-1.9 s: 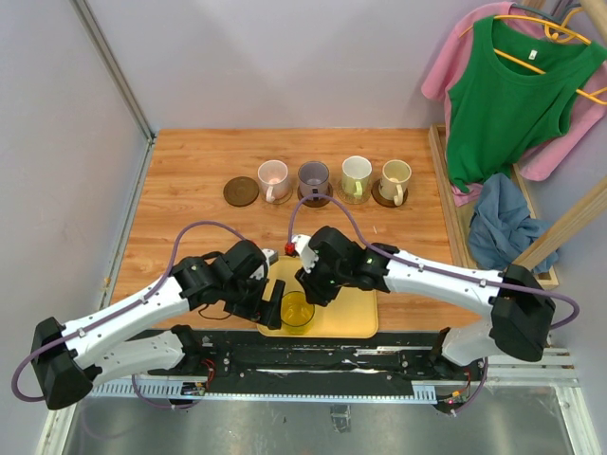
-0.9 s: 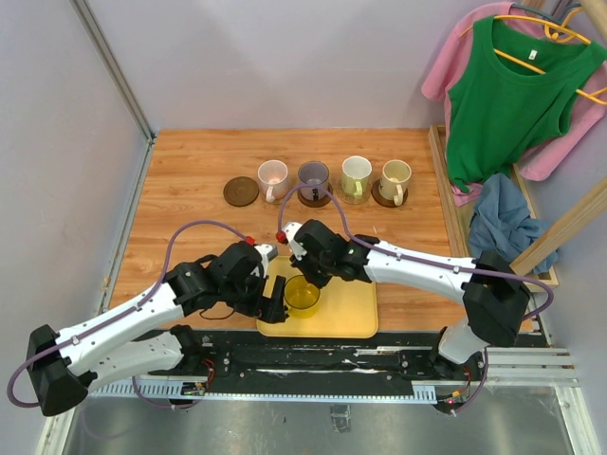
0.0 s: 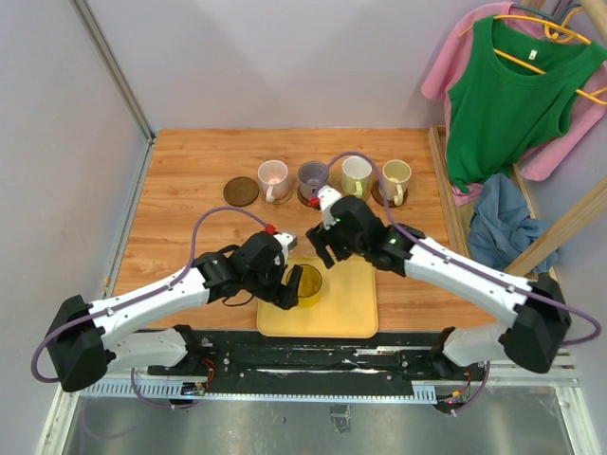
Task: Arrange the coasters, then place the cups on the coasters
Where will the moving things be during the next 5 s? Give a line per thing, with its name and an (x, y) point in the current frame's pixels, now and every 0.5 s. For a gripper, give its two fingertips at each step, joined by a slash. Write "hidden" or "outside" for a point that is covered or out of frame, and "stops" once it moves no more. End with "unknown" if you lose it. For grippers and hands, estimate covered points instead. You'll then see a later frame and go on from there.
yellow glass cup: (305, 285) (305, 285) (305, 282) (306, 279) (307, 278) (305, 275) (299, 269) (286, 244) (247, 215) (231, 198) (233, 168)
robot's left gripper: (272, 289)/(298, 302) (275, 298)/(298, 311) (279, 295)/(297, 306) (280, 292)/(297, 301) (282, 289)/(297, 298) (288, 292)/(295, 296) (288, 290)/(292, 293) (277, 264)/(282, 266) (246, 238)/(252, 238) (223, 219)/(228, 218) (229, 186)/(234, 185)
robot's right gripper: (318, 252)/(339, 234) (350, 234)/(375, 221) (350, 238)/(376, 226) (350, 239)/(375, 227) (348, 240)/(374, 228) (347, 241)/(372, 230) (348, 243)/(373, 231) (351, 243)/(377, 232) (355, 243)/(381, 233) (361, 236)/(387, 228) (367, 228)/(393, 222)

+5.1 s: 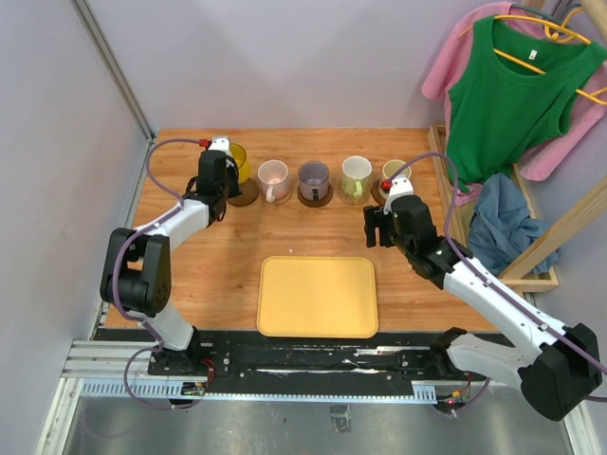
yellow glass cup: (234, 164) (238, 175) (238, 178) stops
robot's left gripper: (231, 182)/(235, 181) (235, 191)/(239, 191) (235, 194)/(239, 194) (235, 197)/(240, 196) (234, 198)/(238, 198) (235, 198)/(239, 198) (236, 198)/(240, 198) (227, 202)/(244, 200) (215, 197)/(235, 193) (201, 198)/(224, 192) (190, 203)/(218, 194)
robot's right gripper: (367, 227)/(393, 221) (365, 227)/(391, 220) (363, 228)/(388, 222) (362, 230)/(387, 223) (360, 231)/(385, 224) (359, 231)/(385, 224) (359, 232)/(384, 225) (358, 232)/(383, 225) (358, 232)/(382, 225) (368, 224)/(396, 219) (431, 207)/(465, 220)

